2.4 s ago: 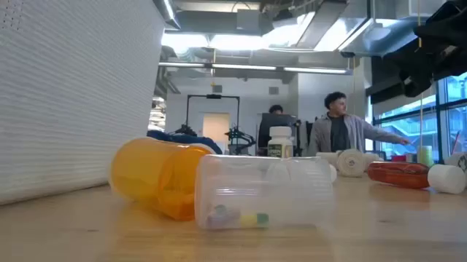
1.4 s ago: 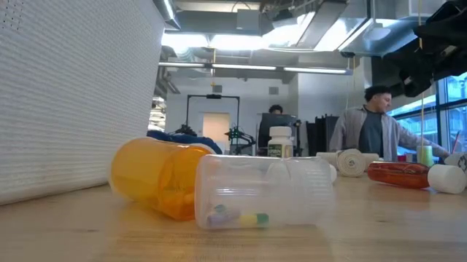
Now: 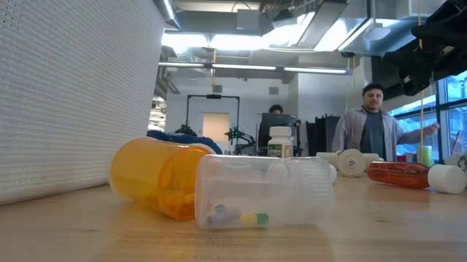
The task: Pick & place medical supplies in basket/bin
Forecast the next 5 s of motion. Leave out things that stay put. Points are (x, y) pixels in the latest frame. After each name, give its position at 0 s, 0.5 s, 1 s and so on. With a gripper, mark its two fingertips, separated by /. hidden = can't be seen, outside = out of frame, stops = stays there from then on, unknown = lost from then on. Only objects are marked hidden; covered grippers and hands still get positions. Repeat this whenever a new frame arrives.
left gripper: outside outside outside outside outside outside outside outside outside (235, 126)/(255, 122) (231, 145)/(251, 143)
right gripper: (382, 57)/(412, 31) (379, 60)/(403, 36) (376, 61)/(395, 41) (375, 62)/(392, 43) stops

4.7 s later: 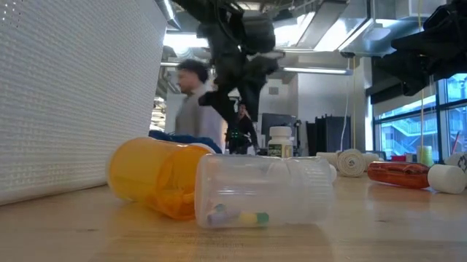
small grey bottle: hidden hidden hidden hidden (234, 128) (232, 21) hidden hidden hidden hidden hidden
left gripper: (235, 126)/(255, 122) (229, 158)/(248, 156) (228, 163)/(247, 162) (227, 167)/(245, 167) (226, 128)/(245, 129) (226, 20)/(254, 21) outside outside outside outside outside

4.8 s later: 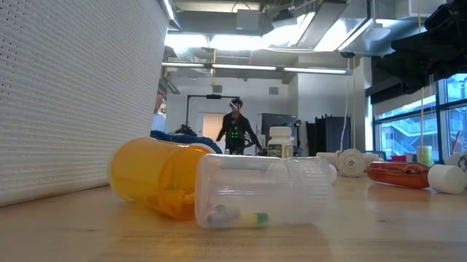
right gripper: (374, 62)/(391, 44) (375, 56)/(391, 36) (375, 49)/(391, 28) (375, 44)/(391, 20) (376, 40)/(393, 14) (376, 36)/(394, 8) (371, 27)/(387, 3) (344, 32)/(347, 14) (305, 60)/(299, 50) (296, 82)/(285, 74) (282, 119)/(269, 114)

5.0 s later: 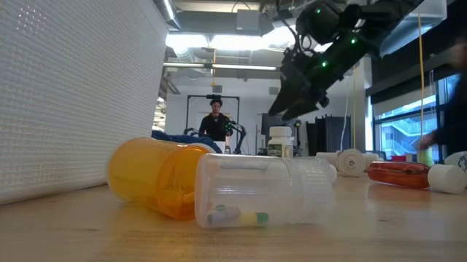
white pill bottle with green label: (280, 148) (280, 148) (281, 130) (290, 45) hidden hidden hidden hidden hidden hidden hidden
right gripper: (282, 119)/(269, 114) (287, 133)/(267, 132) (287, 115)/(271, 113) (306, 25)/(293, 17) outside outside outside outside outside outside outside

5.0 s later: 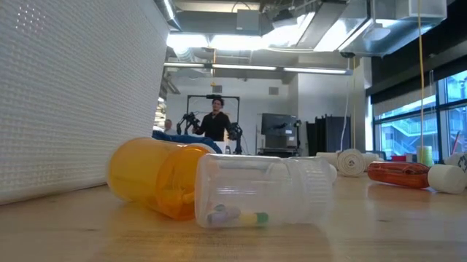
right gripper: outside outside outside outside outside outside (309, 7)/(314, 0) (304, 9)/(307, 1) (334, 54)/(327, 43) (363, 98)/(346, 85) (393, 129)/(371, 115)

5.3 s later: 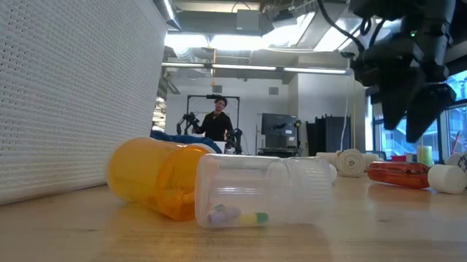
red-amber bottle with white cap: (417, 176) (417, 176) (416, 176) (414, 175) (390, 132) hidden hidden hidden hidden hidden hidden
right gripper: (411, 142)/(389, 130) (410, 162)/(390, 165) (402, 173)/(387, 180) (394, 177)/(383, 184) (376, 138)/(365, 141) outside outside outside outside outside outside

